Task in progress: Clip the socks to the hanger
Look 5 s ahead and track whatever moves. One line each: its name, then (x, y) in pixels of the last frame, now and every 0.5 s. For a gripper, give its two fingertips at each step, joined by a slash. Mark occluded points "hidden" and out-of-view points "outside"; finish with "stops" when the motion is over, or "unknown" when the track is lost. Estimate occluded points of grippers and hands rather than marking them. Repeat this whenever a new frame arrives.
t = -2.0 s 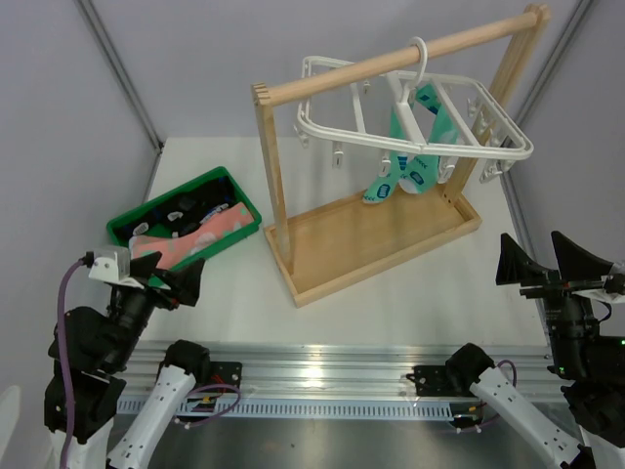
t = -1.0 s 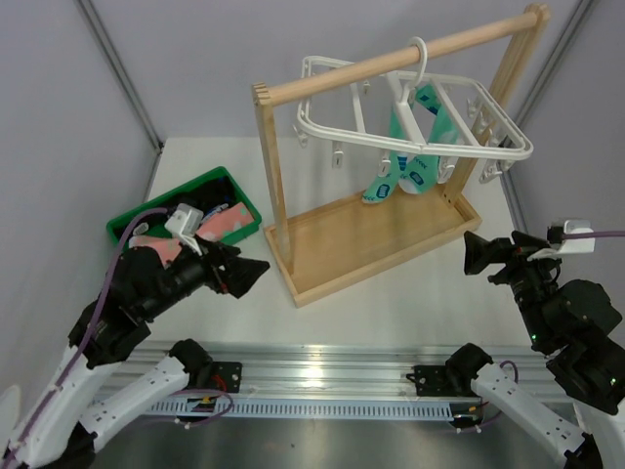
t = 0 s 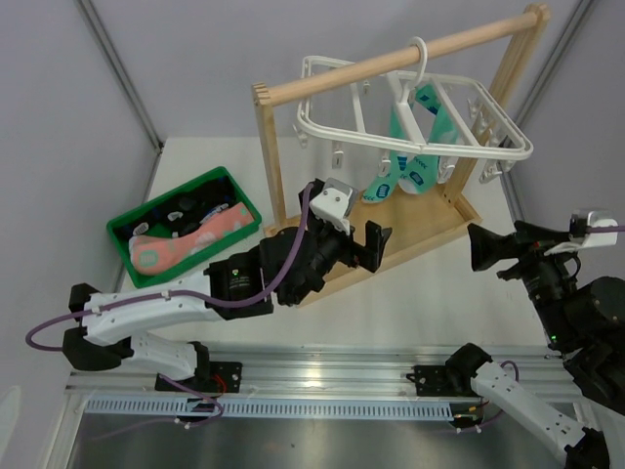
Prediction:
robot's left gripper: (347, 207)/(389, 228) (342, 190)/(384, 208) (308, 180)/(351, 193) (319, 166)/(360, 180) (320, 154)/(353, 164) (328, 152)/(341, 155) (320, 162)/(327, 165) (330, 172)/(335, 177) (343, 182)/(348, 187) (350, 186)/(355, 191) (353, 185)/(358, 190)
robot's right gripper: (471, 222)/(515, 220) (445, 200)/(489, 194) (429, 203)/(470, 191) (426, 204)/(466, 191) (425, 204)/(465, 191) (426, 206)/(466, 192) (413, 216)/(450, 195) (383, 196)/(407, 166) (352, 163)/(371, 145) (367, 169)/(386, 155) (369, 187)/(385, 175)

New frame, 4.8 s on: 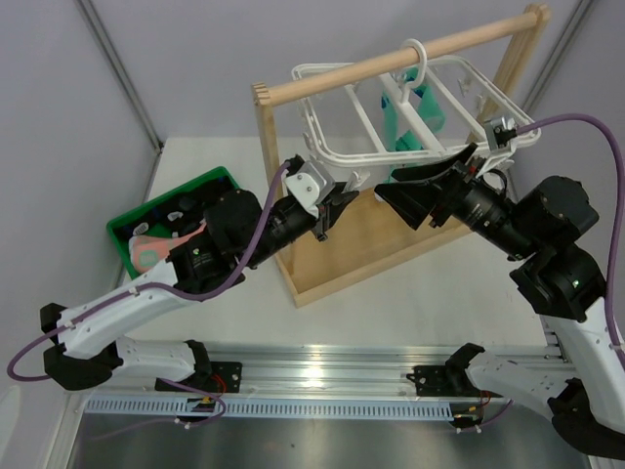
robot's left gripper: (353, 185)/(357, 190) (353, 188)/(358, 193) (356, 187)/(361, 193) (355, 186)/(359, 191) (355, 188)/(359, 193) (326, 185)/(354, 212) (233, 220)/(269, 225) (203, 234)/(237, 223) (216, 213)/(242, 211) (225, 206)/(246, 206) (227, 214)/(243, 214)
robot's right gripper: (376, 183)/(392, 170) (357, 184)/(374, 175) (357, 176)/(374, 169) (354, 173)/(370, 169) (356, 171)/(364, 169) (358, 170)/(364, 168) (357, 171)/(364, 170) (356, 173)/(363, 171) (359, 177)/(366, 175) (357, 179)/(363, 177) (353, 182)/(359, 180)

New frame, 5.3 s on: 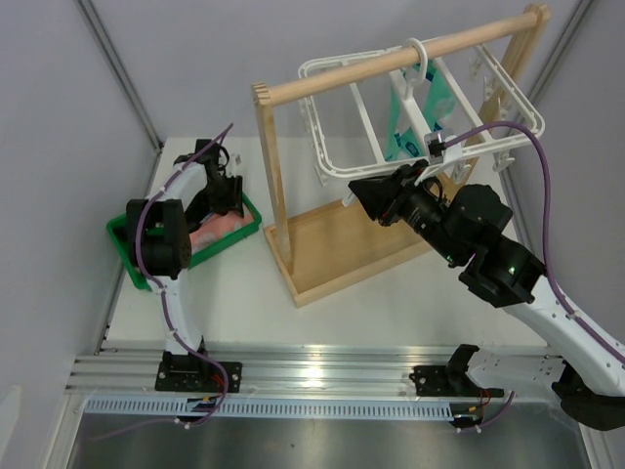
pink patterned sock: (188, 240) (189, 240) (201, 219) (232, 228) (282, 265) (311, 240) (320, 242) (321, 241) (321, 237) stops
robot's left gripper: (232, 217)/(243, 217) (237, 218)/(237, 218) (216, 188)/(216, 188) (223, 182)/(223, 182) (300, 235)/(300, 235) (323, 219)/(323, 219) (323, 217)/(323, 217) (322, 218)/(322, 218) (323, 210)/(323, 210) (320, 209)/(320, 209) (324, 205)/(324, 205)

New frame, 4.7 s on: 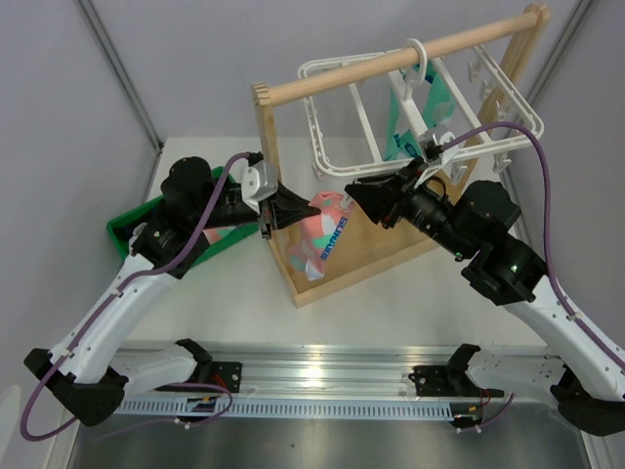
pink patterned sock: (320, 235) (319, 230) (334, 230) (346, 229) (346, 220) (352, 214) (338, 218) (350, 207) (354, 217) (358, 240) (337, 217)
robot's left gripper: (320, 208)/(320, 208) (325, 201)/(325, 201) (325, 198)/(325, 199) (288, 169)/(309, 199) (274, 179)/(301, 204) (291, 190)/(321, 216) (314, 192)/(345, 220) (347, 169)/(379, 200) (353, 176)/(377, 205) (360, 199)/(375, 232) (315, 198)/(332, 232)
robot's right gripper: (348, 185)/(354, 181) (347, 186)/(353, 182) (338, 200)/(366, 177) (366, 200)/(396, 182) (379, 188)/(410, 177) (377, 172)/(401, 167) (386, 168)/(391, 167) (375, 172)/(380, 171) (372, 178)/(376, 176) stops

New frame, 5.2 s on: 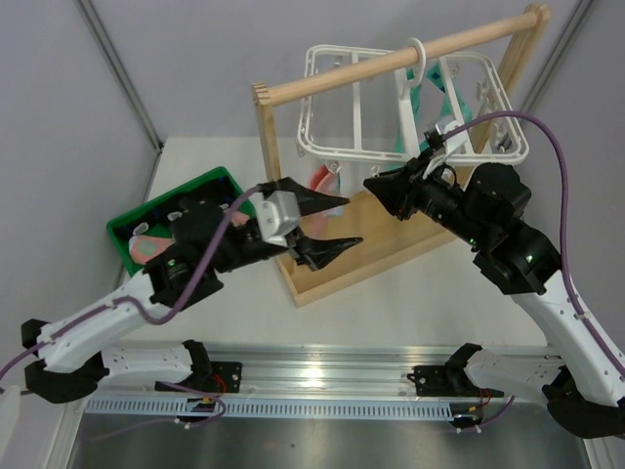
pink patterned sock: (322, 198) (349, 232) (338, 219) (344, 229) (347, 233) (339, 232) (346, 231) (334, 229) (346, 226) (338, 224) (327, 216)
robot's left gripper: (350, 201)/(362, 237) (365, 183)/(382, 207) (368, 180)/(377, 190) (373, 185)/(375, 188) (379, 196)/(380, 198) (379, 200)/(380, 201) (379, 202)/(380, 203) (377, 202)/(378, 203) (344, 188)/(362, 215) (353, 192)/(375, 221) (351, 183)/(377, 205)
robot's right gripper: (368, 180)/(372, 177) (368, 178)/(372, 176) (366, 178)/(370, 176) (367, 179)/(376, 175) (388, 185)/(411, 172) (387, 188)/(400, 182) (390, 185)/(397, 181) (388, 183)/(392, 181) (381, 182)/(381, 182) (372, 179)/(372, 179) (392, 184)/(398, 180)

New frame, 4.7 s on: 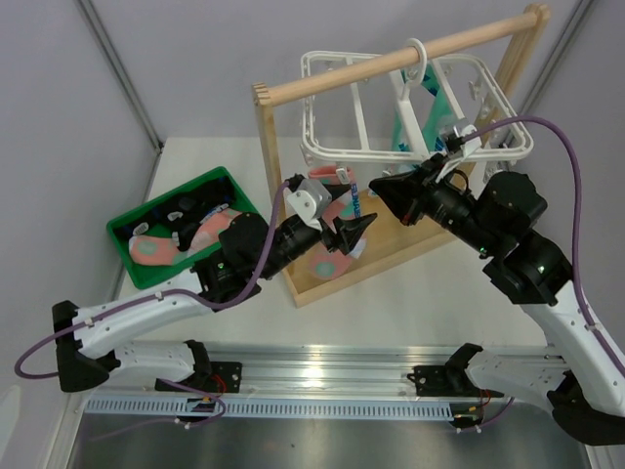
pink patterned sock: (335, 223) (322, 213) (317, 209) (318, 209) (318, 210) (317, 214) (316, 212) stops
robot's left gripper: (351, 187)/(376, 213) (349, 180)/(375, 202) (343, 175)/(371, 198) (335, 172)/(365, 195) (342, 170)/(373, 193) (342, 167)/(373, 191) (339, 163)/(372, 187) (337, 159)/(370, 182) (347, 161)/(377, 181) (357, 164)/(368, 171) (354, 167)/(359, 170)
robot's right gripper: (372, 181)/(373, 181) (395, 184)/(405, 178) (376, 186)/(390, 178) (373, 176)/(387, 168) (368, 173)/(381, 165) (361, 172)/(375, 164) (355, 176)/(367, 167) (350, 179)/(362, 169) (348, 179)/(360, 170) (345, 180)/(357, 171) (363, 172)/(380, 161)

